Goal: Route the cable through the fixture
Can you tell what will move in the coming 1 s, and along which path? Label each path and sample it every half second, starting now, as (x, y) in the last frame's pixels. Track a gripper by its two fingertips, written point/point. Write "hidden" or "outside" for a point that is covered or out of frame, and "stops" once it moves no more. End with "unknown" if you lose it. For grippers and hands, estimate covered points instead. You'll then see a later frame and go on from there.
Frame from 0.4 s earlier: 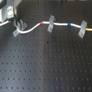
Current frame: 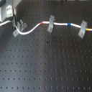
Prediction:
robot gripper: (14, 27)/(16, 25) (13, 18)/(14, 17) (13, 14)/(15, 13)

